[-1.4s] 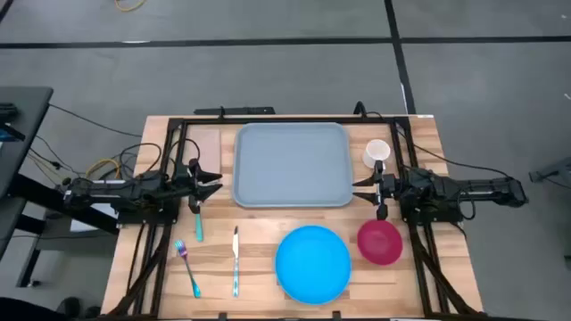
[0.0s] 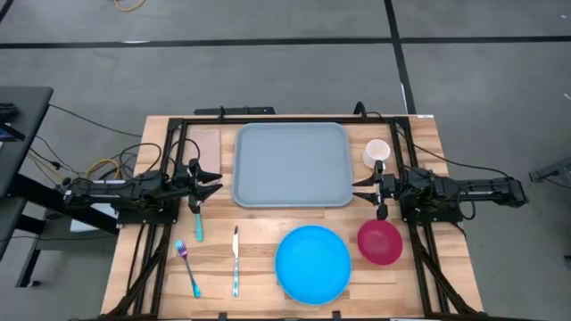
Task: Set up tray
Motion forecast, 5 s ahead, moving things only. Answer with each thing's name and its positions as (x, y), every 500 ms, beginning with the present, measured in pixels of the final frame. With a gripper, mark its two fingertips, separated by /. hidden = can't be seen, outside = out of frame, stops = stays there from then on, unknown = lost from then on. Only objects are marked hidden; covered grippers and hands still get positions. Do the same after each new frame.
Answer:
robot's right gripper: (352, 193)/(352, 186) (352, 193)/(352, 186) (352, 193)/(352, 186) (352, 193)/(352, 186) (352, 193)/(352, 186) (354, 191)/(353, 186) (362, 157)/(360, 157) (358, 134)/(362, 133) (364, 140)/(370, 137) (364, 150)/(370, 147) (362, 151)/(368, 149)

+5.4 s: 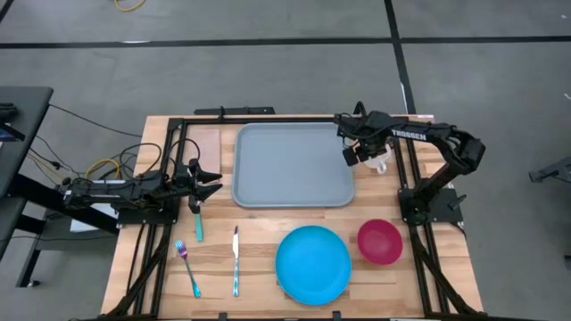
white mug: (377, 155) (380, 154) (367, 142) (350, 137) (333, 133) stops
robot's right gripper: (366, 158)/(373, 155) (369, 156)/(369, 156) (354, 144)/(354, 144) (332, 138)/(332, 138) (323, 134)/(323, 134) (324, 137)/(325, 137) (322, 137)/(326, 135) (314, 129)/(321, 124) (318, 182)/(321, 173) (331, 230)/(334, 222) (330, 235)/(333, 229)

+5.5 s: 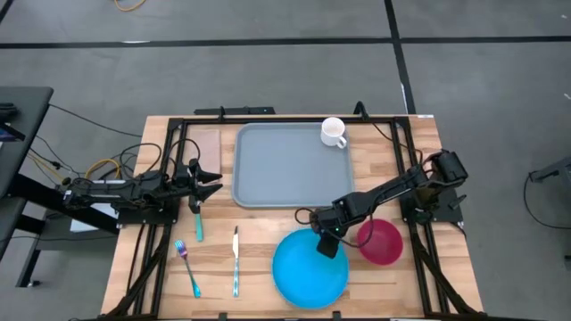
blue plate: (310, 268) (301, 259) (296, 233) (297, 195) (299, 170) (308, 171) (315, 169) stops
robot's right gripper: (326, 241)/(327, 239) (321, 229)/(321, 229) (315, 206)/(315, 206) (323, 167)/(323, 167) (325, 159)/(325, 159) (337, 161)/(337, 161) (345, 162)/(345, 162) (347, 165)/(348, 165) (334, 170)/(340, 168) (339, 225)/(347, 219) (353, 252)/(361, 245)

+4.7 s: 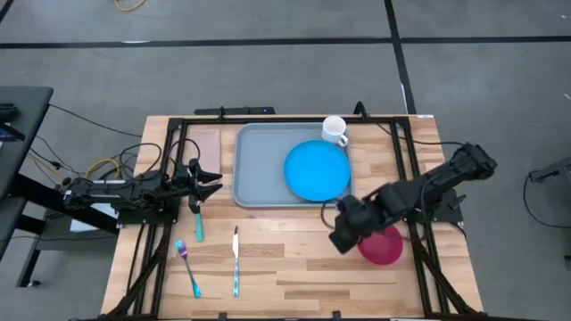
magenta bowl: (380, 242) (380, 242) (380, 242) (375, 235) (369, 215) (338, 172) (325, 163) stops
robot's right gripper: (345, 240)/(353, 233) (355, 255)/(363, 248) (356, 256)/(361, 251) (356, 249)/(357, 249) (350, 223)/(350, 223) (321, 175)/(321, 175) (313, 179)/(313, 179) (303, 179)/(307, 174) (278, 179)/(281, 168) (329, 189)/(326, 177) (360, 197)/(354, 185)

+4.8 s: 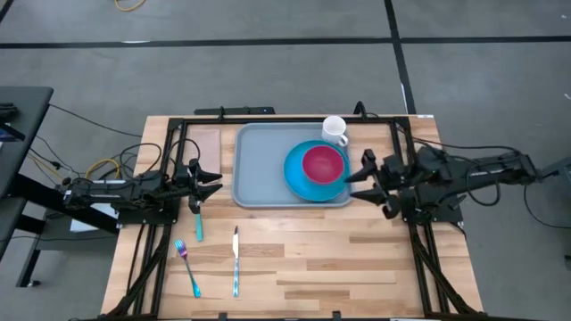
robot's left gripper: (222, 176)/(223, 185) (222, 176)/(223, 185) (222, 176)/(223, 185) (222, 176)/(223, 185) (222, 176)/(223, 185) (222, 176)/(223, 185) (222, 176)/(223, 185) (222, 174)/(220, 173) (208, 158)/(215, 159) (215, 149)/(224, 149) (216, 133)/(224, 133)
robot's right gripper: (351, 194)/(346, 182) (370, 196)/(364, 184) (391, 191)/(383, 179) (376, 199)/(370, 188) (358, 192)/(357, 182) stops

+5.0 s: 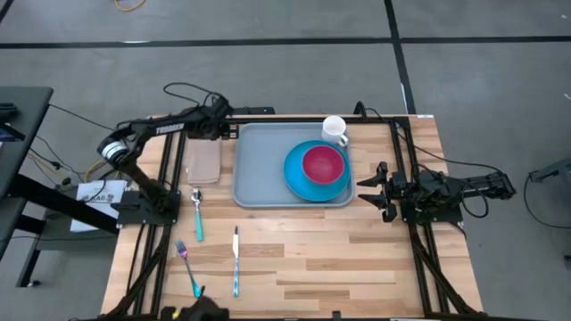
pink folded napkin: (203, 157) (203, 157) (203, 157) (204, 157) (205, 158) (214, 163) (232, 167) (244, 168) (256, 158) (255, 163) (254, 167)
robot's left gripper: (216, 133)/(224, 133) (211, 133)/(219, 134) (213, 136)/(222, 136) (216, 138)/(222, 138) (219, 140)/(219, 140) (227, 140)/(227, 140) (257, 147)/(257, 147) (267, 150)/(267, 150) (265, 134)/(265, 134) (263, 142)/(263, 142) (264, 142)/(266, 141)

